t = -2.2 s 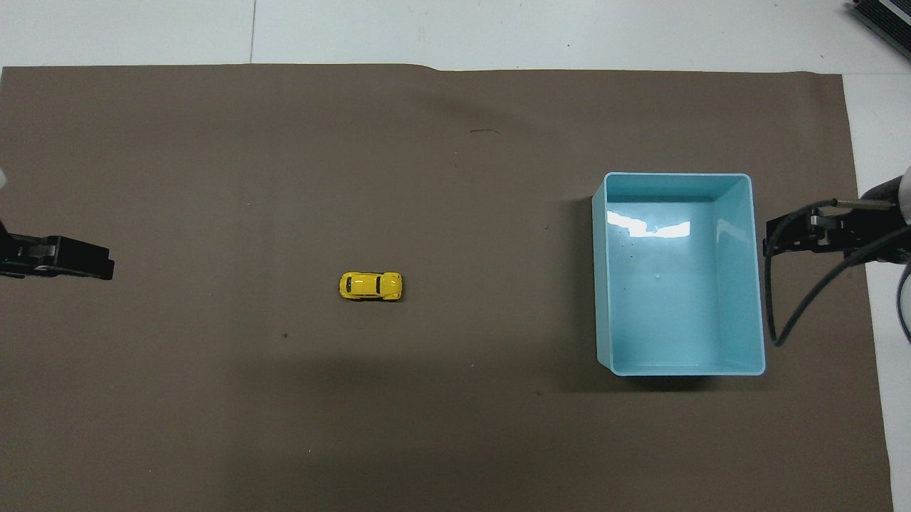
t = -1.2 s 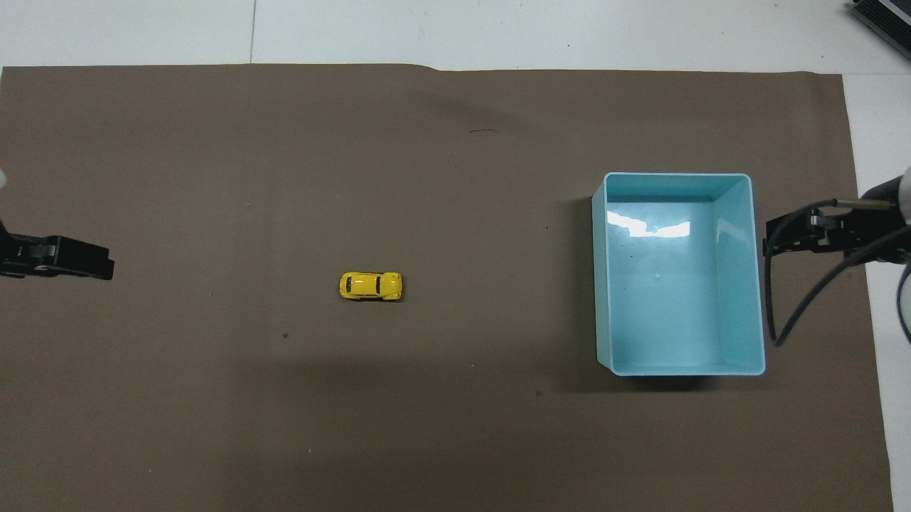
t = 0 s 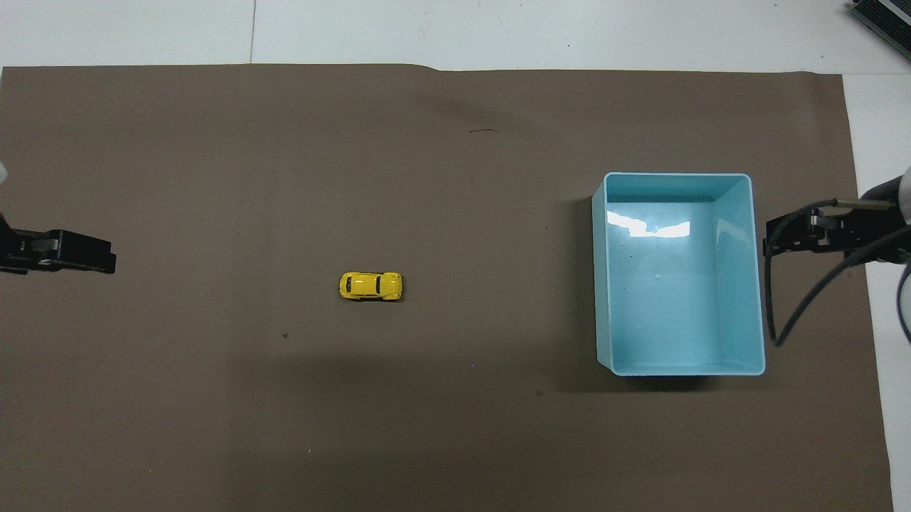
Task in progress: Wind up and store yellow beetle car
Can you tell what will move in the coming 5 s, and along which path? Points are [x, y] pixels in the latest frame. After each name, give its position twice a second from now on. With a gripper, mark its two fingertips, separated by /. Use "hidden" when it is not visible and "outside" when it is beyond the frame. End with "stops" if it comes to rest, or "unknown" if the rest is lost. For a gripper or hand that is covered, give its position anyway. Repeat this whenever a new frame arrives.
yellow beetle toy car: [372, 286] [372, 286] [372, 286] [372, 286] [372, 286] [365, 284] [353, 282] [335, 282] [315, 283] [340, 281] [486, 271]
robot's left gripper: [113, 261]/[31, 268] [194, 242]/[141, 291] [249, 246]/[241, 308] [324, 248]/[335, 300] [357, 250]/[368, 299] [369, 266]/[374, 289] [354, 266]/[359, 288] [317, 267]/[321, 289] [305, 267]/[308, 289] [297, 244]/[303, 295] [285, 217]/[292, 272]

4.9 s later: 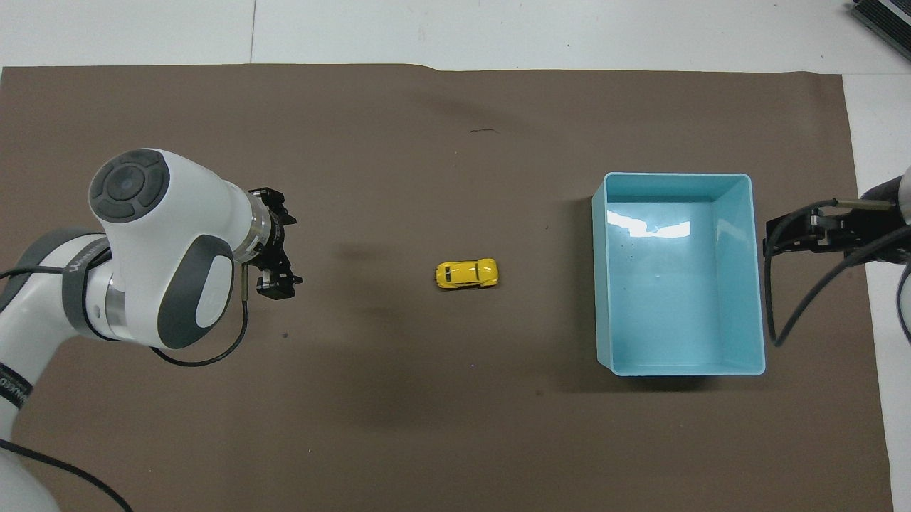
yellow beetle toy car: [467, 273] [557, 263] stops
robot's left gripper: [289, 223]/[295, 277] [259, 187]/[263, 246] [255, 174]/[244, 234] [250, 186]/[212, 236] [238, 212]/[184, 248] [186, 229]/[123, 248] [112, 242]/[48, 246] [31, 245]/outside [70, 246]/outside [98, 254]/[16, 244] [112, 260]/[30, 258]
robot's right gripper: [839, 256]/[764, 248] [839, 256]/[764, 248] [840, 256]/[765, 247] [832, 247]/[757, 240] [777, 243]/[706, 224] [727, 251]/[665, 216] [659, 263]/[618, 210] [595, 262]/[580, 204] [564, 270]/[563, 217] [553, 275]/[553, 226] [553, 277]/[553, 248]

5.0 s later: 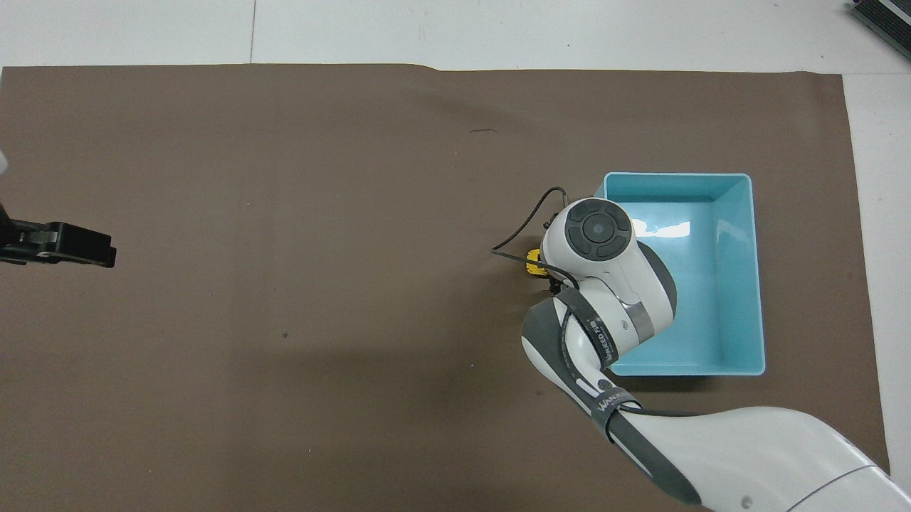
yellow beetle toy car: [557, 263] [554, 266] [559, 247] [592, 236] [634, 237] [663, 240] [679, 260] [675, 274] [668, 286] stops
robot's right gripper: [553, 276]/[553, 249] [548, 267]/[547, 243] [572, 249]/[563, 224] [603, 241]/[584, 219] [633, 240]/[609, 225] [680, 246]/[654, 239] [687, 264]/[662, 264] [674, 284]/[650, 284] [695, 272]/[645, 272] [742, 243]/[684, 240] [796, 234]/[730, 221]

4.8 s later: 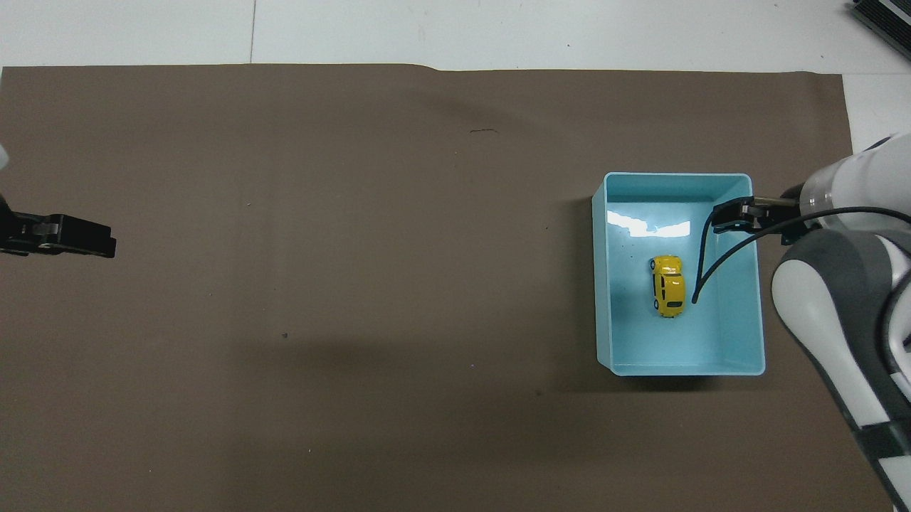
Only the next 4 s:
robot's right gripper: [776, 235]/[714, 225] [842, 238]/[767, 223] [872, 245]/[793, 227] [881, 247]/[800, 229] [882, 249]/[801, 230] [869, 249]/[791, 230] stops

